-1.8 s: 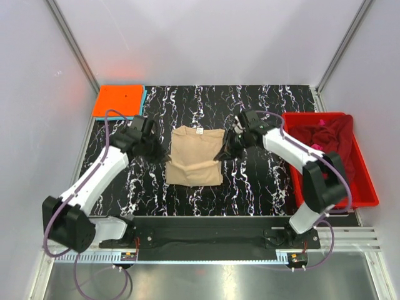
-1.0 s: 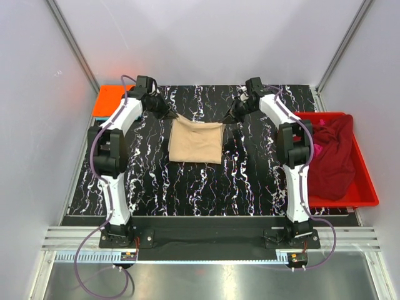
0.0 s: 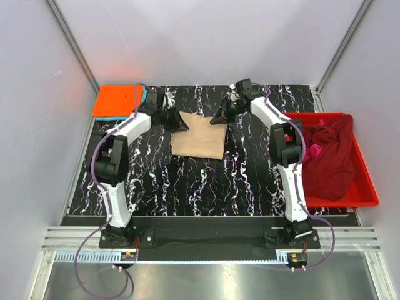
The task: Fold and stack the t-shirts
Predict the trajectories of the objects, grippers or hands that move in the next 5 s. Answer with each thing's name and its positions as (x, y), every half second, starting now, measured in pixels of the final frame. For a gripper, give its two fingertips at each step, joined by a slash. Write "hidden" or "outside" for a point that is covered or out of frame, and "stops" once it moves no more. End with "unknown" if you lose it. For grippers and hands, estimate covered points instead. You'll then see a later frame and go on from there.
tan t-shirt: (199, 136) (199, 136) (199, 136) (203, 137) (204, 142) (203, 141) (203, 139) (203, 133) stops
robot's left gripper: (186, 129)/(188, 128) (179, 136)/(184, 133) (172, 129)/(178, 127) (182, 153)/(187, 151) (168, 146)/(176, 143) (145, 162)/(152, 157) (150, 171)/(159, 158) (166, 151)/(172, 137) (178, 144)/(183, 129) (180, 137)/(185, 122) (183, 134)/(187, 123)
robot's right gripper: (211, 122)/(212, 123) (216, 119)/(217, 121) (218, 108)/(223, 115) (222, 130)/(232, 134) (212, 172)/(223, 155) (207, 175)/(207, 157) (193, 159)/(192, 156) (194, 149)/(194, 149) (196, 143)/(196, 143) (197, 137)/(197, 137) (195, 133)/(195, 133)

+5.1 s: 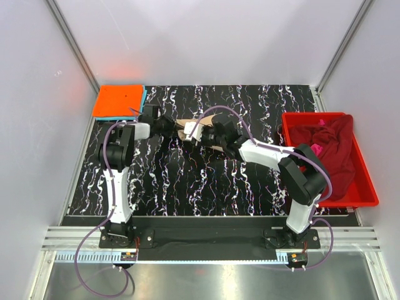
tan t-shirt: (202, 131) (195, 134) (166, 120) (144, 104) (134, 97) (130, 90) (129, 89) (126, 90) (118, 99) (112, 102) (112, 102)
robot's left gripper: (186, 130)/(186, 129) (183, 120)/(183, 119) (159, 99)/(159, 99) (140, 80)/(140, 80) (128, 75)/(129, 75) (121, 68)/(122, 68) (125, 69)/(126, 69) (116, 69)/(117, 69) (113, 80)/(113, 80) (94, 81)/(111, 78) (136, 91)/(153, 89)
robot's right gripper: (195, 137)/(196, 130) (208, 141)/(221, 123) (218, 159)/(233, 145) (219, 162)/(234, 147) (217, 164)/(233, 150) (216, 164)/(231, 150) (216, 164)/(231, 151) (214, 164)/(229, 151) (210, 162)/(225, 149) (208, 161)/(223, 150) (217, 162)/(235, 157)

